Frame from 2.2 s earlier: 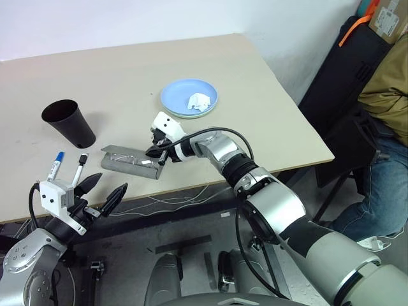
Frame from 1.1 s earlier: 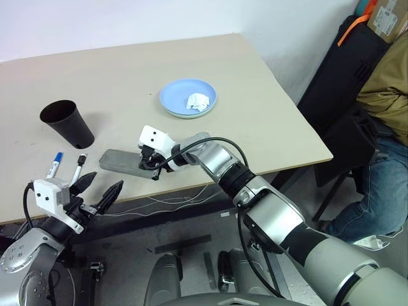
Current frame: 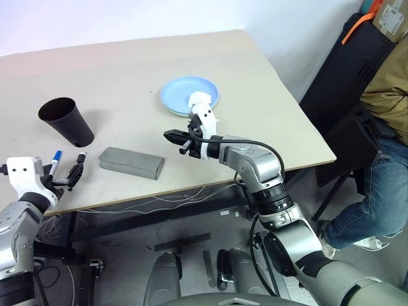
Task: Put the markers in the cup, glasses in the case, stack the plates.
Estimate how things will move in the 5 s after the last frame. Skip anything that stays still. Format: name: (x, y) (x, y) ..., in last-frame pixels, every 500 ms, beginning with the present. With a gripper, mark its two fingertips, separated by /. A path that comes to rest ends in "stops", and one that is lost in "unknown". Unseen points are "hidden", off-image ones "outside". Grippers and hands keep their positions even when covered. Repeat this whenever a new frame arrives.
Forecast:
white marker with black cap: (76, 171) (76, 172) (75, 172) (74, 173) (74, 156) (59, 104) (44, 70) (36, 84) hidden hidden hidden
left gripper: (51, 165)/(82, 164) (59, 170)/(89, 169) (69, 172)/(86, 171) (74, 172)/(80, 172) (74, 156)/(79, 156) (57, 104)/(63, 105) (42, 68)/(48, 69) (33, 80)/(39, 80) (25, 86)/(56, 86) (18, 92)/(58, 95) (0, 140)/(39, 140)
right gripper: (166, 132)/(164, 135) (170, 133)/(169, 136) (172, 134)/(170, 136) (172, 135)/(170, 138) (168, 141)/(167, 144) (166, 144)/(164, 146) (171, 143)/(169, 146) (179, 143)/(177, 145) (180, 142)/(178, 145) (175, 136)/(173, 138) (165, 125)/(156, 144)

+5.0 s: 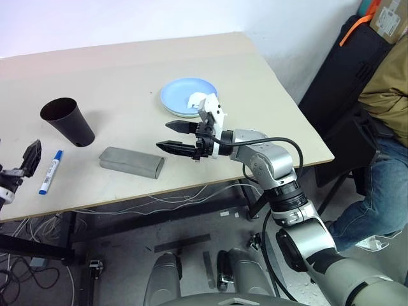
gray glasses case: (131, 163) (131, 163) (130, 164) (129, 164) (123, 168) (118, 171) (121, 169) stops
white marker with blue cap: (50, 172) (50, 172) (49, 173) (48, 175) (43, 182) (45, 189) (67, 196) (73, 136) (54, 86) (44, 99) (51, 120)
left gripper: (0, 140)/(39, 140) (1, 164)/(37, 164) (28, 161)/(60, 162) (42, 162)/(72, 164) (38, 171)/(66, 176) (44, 183)/(57, 185) (67, 191)/(74, 193) (72, 133)/(80, 135) (46, 82)/(58, 83) (26, 90)/(42, 90) (21, 94)/(55, 99)
right gripper: (165, 125)/(156, 144) (168, 121)/(154, 142) (171, 121)/(156, 141) (177, 120)/(162, 139) (178, 121)/(162, 139) (181, 122)/(165, 140) (181, 125)/(165, 142) (179, 125)/(163, 143) (180, 123)/(164, 141) (183, 121)/(167, 139) (184, 123)/(168, 140)

